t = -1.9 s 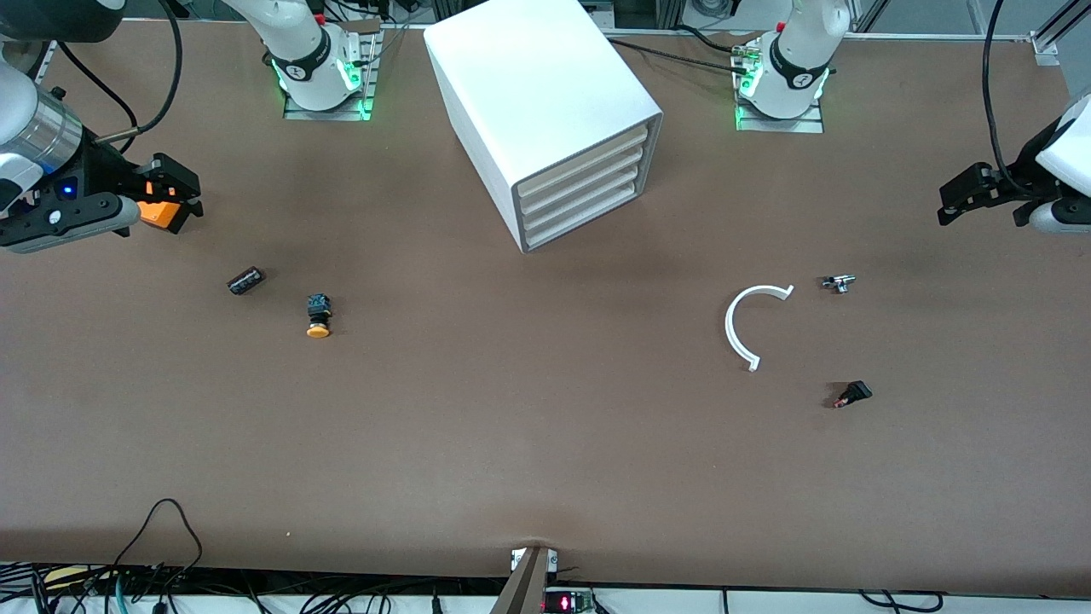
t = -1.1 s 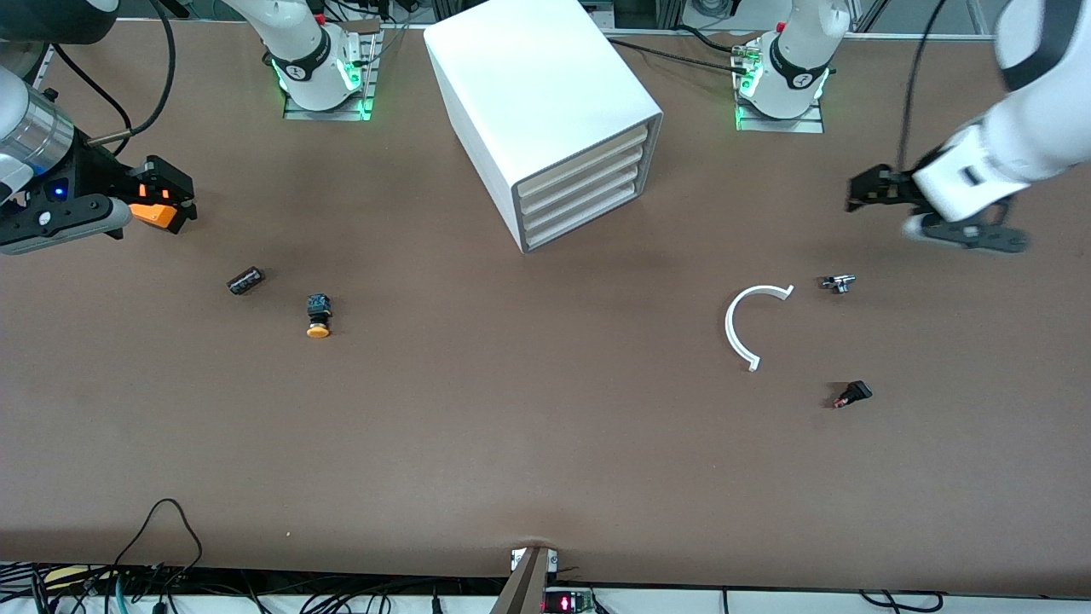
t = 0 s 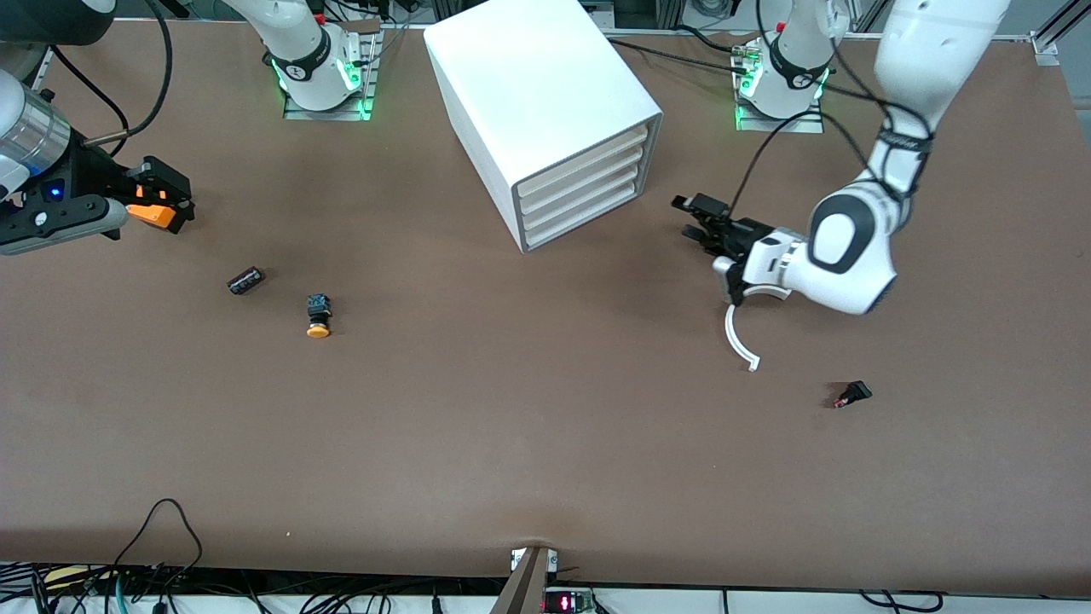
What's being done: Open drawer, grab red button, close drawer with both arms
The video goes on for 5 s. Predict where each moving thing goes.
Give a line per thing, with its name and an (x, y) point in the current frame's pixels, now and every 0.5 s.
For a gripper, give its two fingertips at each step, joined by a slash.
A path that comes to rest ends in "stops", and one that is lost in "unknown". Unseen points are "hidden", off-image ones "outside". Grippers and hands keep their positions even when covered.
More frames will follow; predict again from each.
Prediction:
white cabinet drawer: (556, 130) (556, 130) (556, 130) (556, 130) (558, 133) (573, 159) (588, 186) (593, 194) stops
robot's left gripper: (674, 202)/(683, 229) (610, 183)/(613, 203) (579, 171)/(581, 184) (576, 173)/(577, 178) (578, 177)/(579, 182) (592, 205)/(593, 209) (611, 231)/(612, 235) (624, 232)/(632, 242) (711, 247)/(731, 262) (811, 254)/(852, 278) (839, 266)/(892, 280)
robot's right gripper: (120, 233)/(188, 216) (120, 235)/(187, 218) (119, 235)/(187, 218) (119, 237)/(186, 219) (117, 239)/(185, 222) (117, 240)/(185, 222) (114, 248)/(183, 230) (133, 263)/(199, 246) (190, 271)/(249, 251) (298, 250)/(354, 232) (454, 240)/(510, 241)

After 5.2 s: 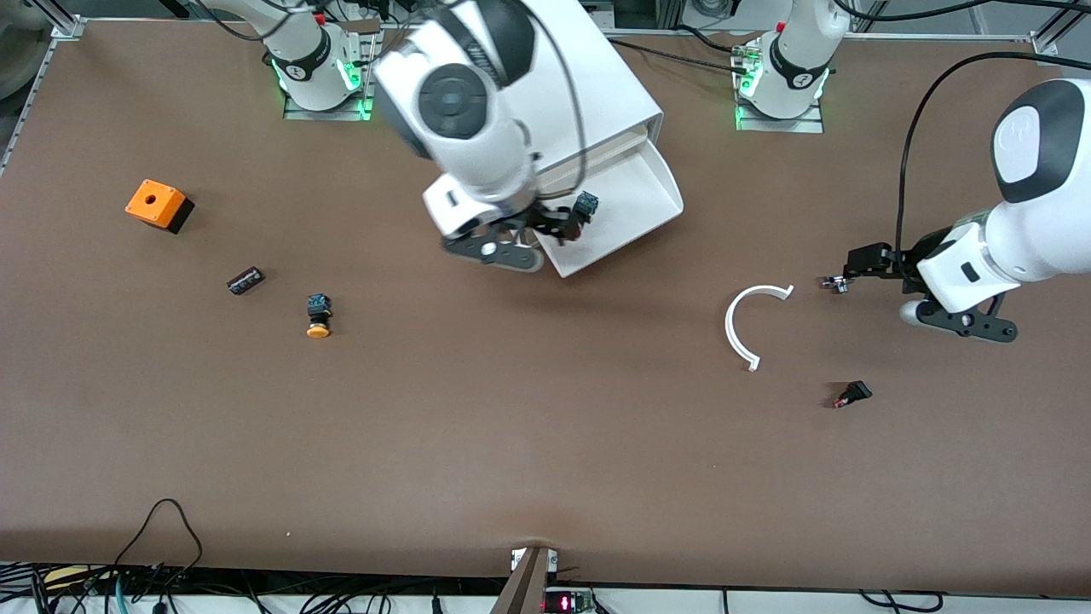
white cabinet drawer: (593, 194) (593, 194) (593, 194) (593, 194) (593, 194) (593, 194) (593, 194) (593, 194) (593, 194) (576, 164) (561, 139)
red push button: (580, 215) hidden hidden hidden hidden hidden (450, 249) (318, 272) (256, 301) (234, 313) (225, 322)
robot's left gripper: (845, 273)/(899, 287) (836, 284)/(889, 296) (840, 285)/(894, 298) (840, 284)/(898, 299) (843, 284)/(901, 299) (839, 290)/(897, 297) (781, 309)/(834, 300) (694, 307)/(739, 295) (643, 281)/(685, 264) (597, 244)/(638, 225) (572, 215)/(612, 196)
robot's right gripper: (505, 228)/(558, 240) (563, 206)/(607, 230) (563, 207)/(605, 230) (562, 217)/(594, 235) (573, 223)/(588, 230) (561, 230)/(578, 236) (442, 250)/(463, 251) (312, 275)/(332, 272) (251, 309)/(269, 302) (214, 320)/(230, 312) (223, 335)/(238, 328)

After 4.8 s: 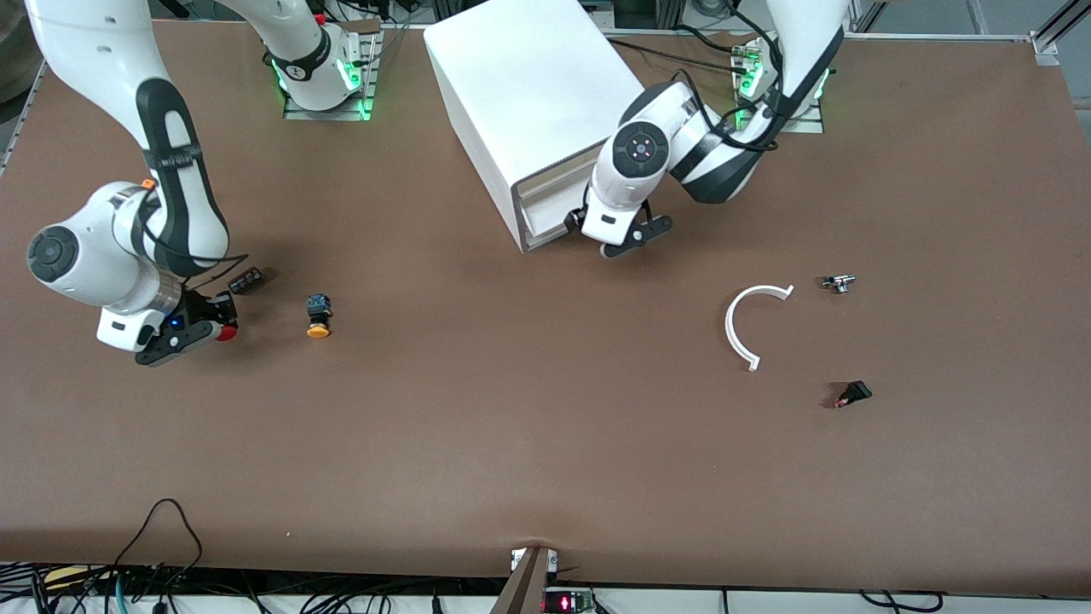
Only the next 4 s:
robot's left gripper: (579, 225)/(619, 206) (566, 204)/(606, 185) (566, 207)/(607, 187) (611, 251)/(656, 232) (677, 276)/(727, 261) (793, 278)/(850, 267) (867, 259)/(930, 248) (923, 232)/(991, 221) (953, 214)/(1026, 208)
robot's right gripper: (216, 331)/(231, 324) (226, 336)/(240, 329) (213, 347)/(252, 328) (224, 338)/(269, 319) (211, 301)/(268, 280) (170, 264)/(232, 240) (142, 257)/(204, 230) (119, 239)/(182, 212) (114, 240)/(179, 213)

